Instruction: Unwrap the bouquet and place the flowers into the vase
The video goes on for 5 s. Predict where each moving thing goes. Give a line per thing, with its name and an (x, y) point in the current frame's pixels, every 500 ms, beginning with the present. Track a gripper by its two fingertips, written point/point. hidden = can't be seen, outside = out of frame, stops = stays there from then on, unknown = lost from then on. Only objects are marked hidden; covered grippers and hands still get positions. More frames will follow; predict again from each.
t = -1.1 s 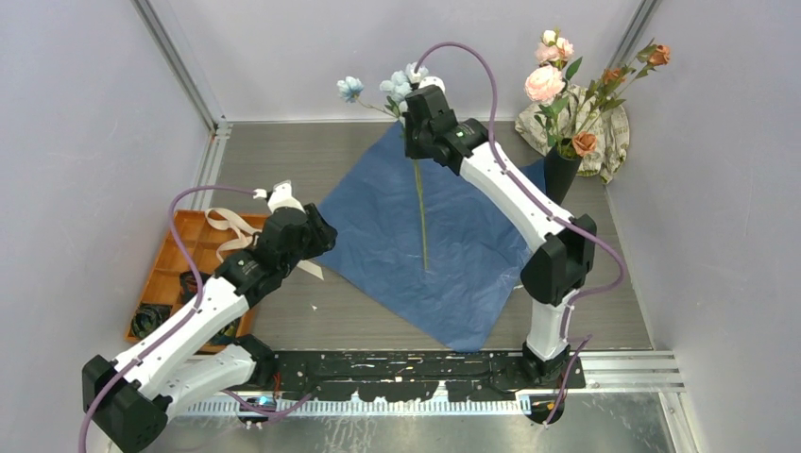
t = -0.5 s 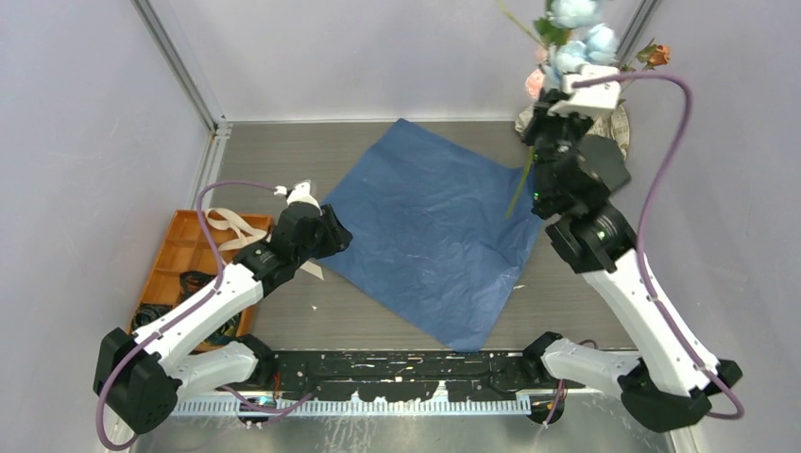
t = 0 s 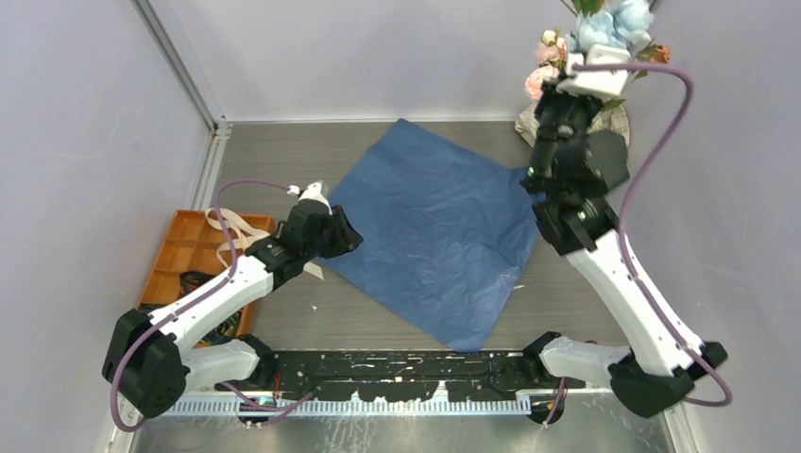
light blue flower stem: (598, 60) (613, 57) (627, 54) (631, 54) (620, 60) (614, 69) (616, 77) (617, 83) (618, 88) (619, 93) (621, 94)
pink flower stem: (551, 83) (551, 83) (551, 83) (551, 83) (551, 83) (551, 83) (552, 83) (557, 82) (563, 80) (567, 78) (569, 77)
orange flower stem: (613, 93) (613, 93) (613, 93) (613, 93) (614, 94) (620, 102) (631, 118) (633, 129) (634, 136) stops
robot's right gripper: (576, 56)/(578, 57) (622, 30)/(623, 30) (625, 27)/(626, 27) (635, 23)/(637, 23) (611, 47)/(612, 47) (600, 85)/(601, 86) (598, 103)/(599, 104) (594, 110)/(595, 110) (584, 112)/(595, 118) (571, 115)/(599, 128) (583, 84)/(625, 106)

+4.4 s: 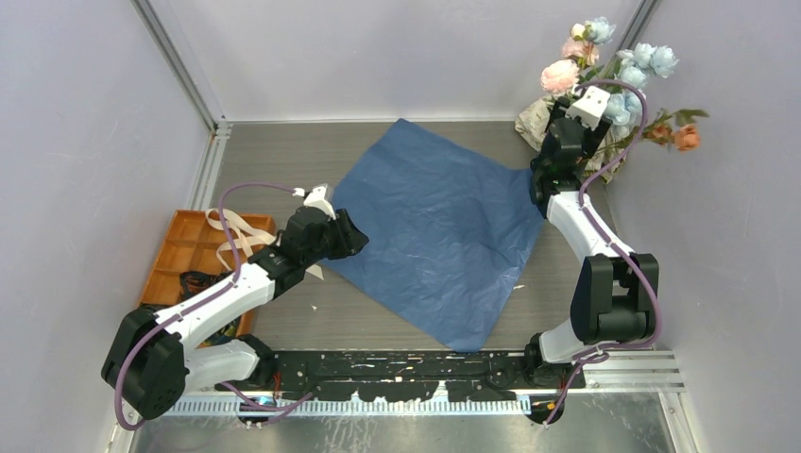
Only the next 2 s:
robot's left gripper: (354, 239)/(366, 237) (354, 242)/(367, 239) (355, 242)/(368, 239) (348, 240)/(361, 237) (323, 240)/(337, 237)
robot's right gripper: (573, 114)/(599, 126) (578, 89)/(620, 110) (609, 75)/(651, 104) (499, 86)/(535, 98) (412, 199)/(453, 194)

